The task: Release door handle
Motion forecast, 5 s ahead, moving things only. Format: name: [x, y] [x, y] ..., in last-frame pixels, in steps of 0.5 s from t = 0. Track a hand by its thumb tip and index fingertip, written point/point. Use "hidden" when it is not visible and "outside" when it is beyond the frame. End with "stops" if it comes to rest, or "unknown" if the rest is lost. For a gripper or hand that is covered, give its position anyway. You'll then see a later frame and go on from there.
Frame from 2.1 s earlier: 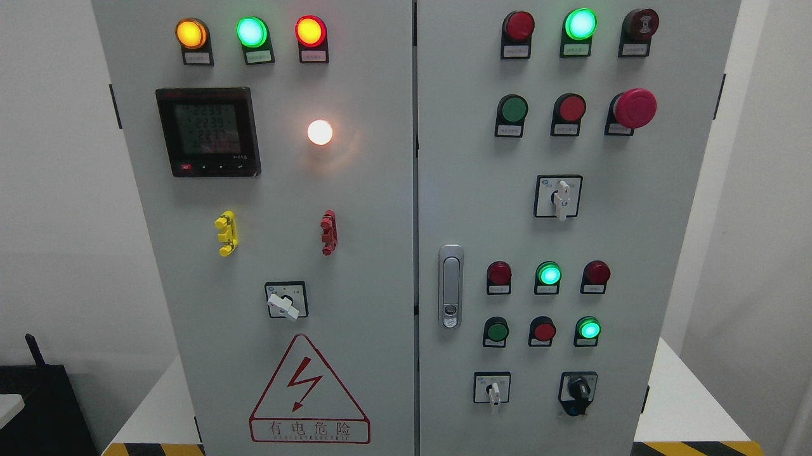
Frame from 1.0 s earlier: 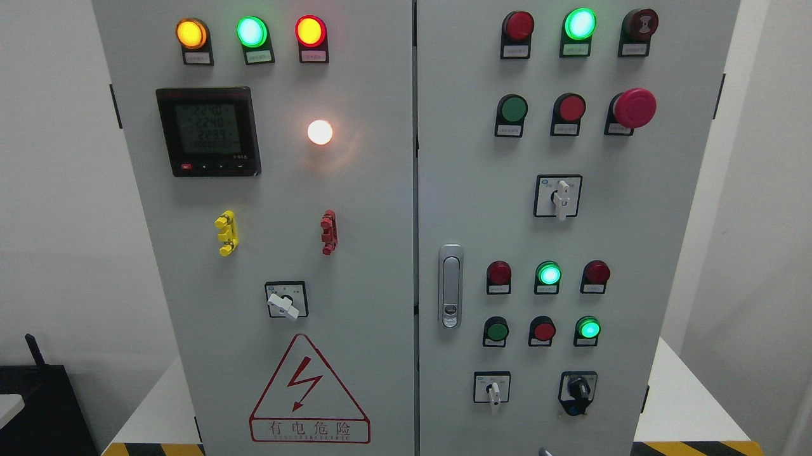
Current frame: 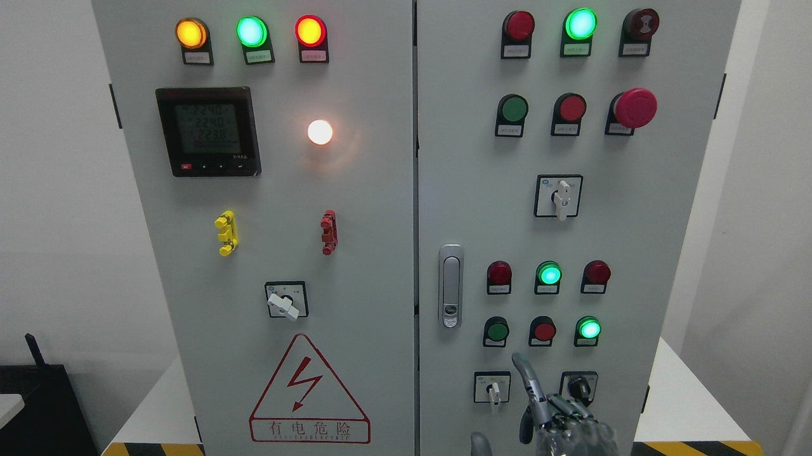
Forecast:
robot hand: [477, 436]/[516, 356] [449, 413]/[475, 336] [441, 397]/[463, 323] [437, 393]/[459, 322] [435, 393]/[456, 323] [432, 391]/[452, 322] [431, 392]/[452, 321] [432, 395]/[453, 322] [435, 390]/[455, 319] [440, 383]/[458, 314] [451, 368]/[475, 333]

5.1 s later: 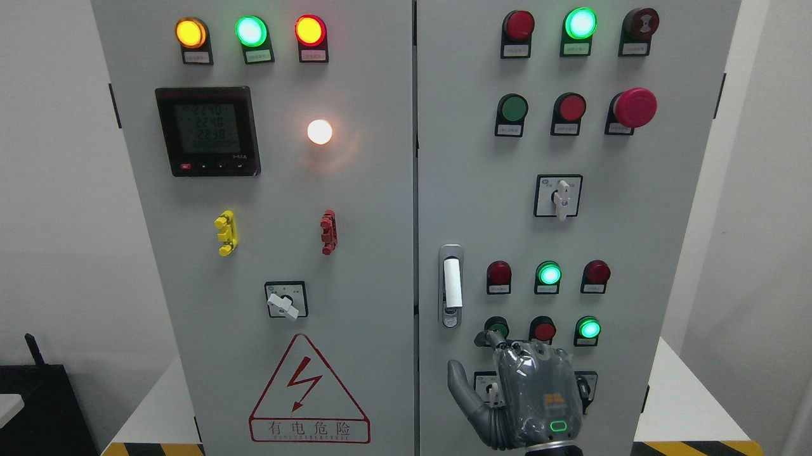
robot hand: [454, 364]/[480, 339] [448, 347]/[483, 360] [442, 333]/[485, 359] [435, 322]/[481, 349] [432, 314]/[478, 342] [432, 311]/[478, 339] [436, 309]/[480, 337] [440, 307]/[482, 336] [442, 305]/[485, 336] [445, 303]/[488, 335] [449, 301]/[493, 334]

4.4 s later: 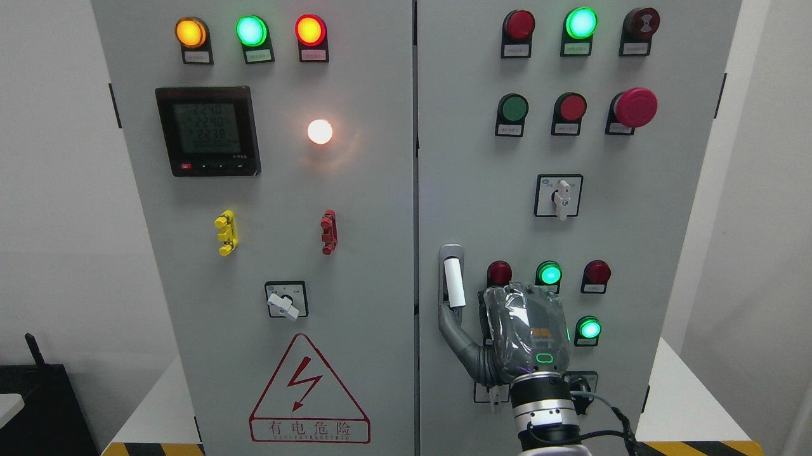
silver door handle: [454, 282] [457, 282] [460, 281] [463, 280] [464, 278] [466, 276] stops
robot hand: [444, 303]/[487, 336] [449, 302]/[492, 335] [453, 300]/[496, 333] [462, 299]/[505, 331] [469, 297]/[511, 327] [476, 294]/[517, 323] [479, 291]/[519, 319] [481, 288]/[522, 315] [483, 287]/[523, 315] [483, 293]/[524, 323] [490, 328]/[529, 347]

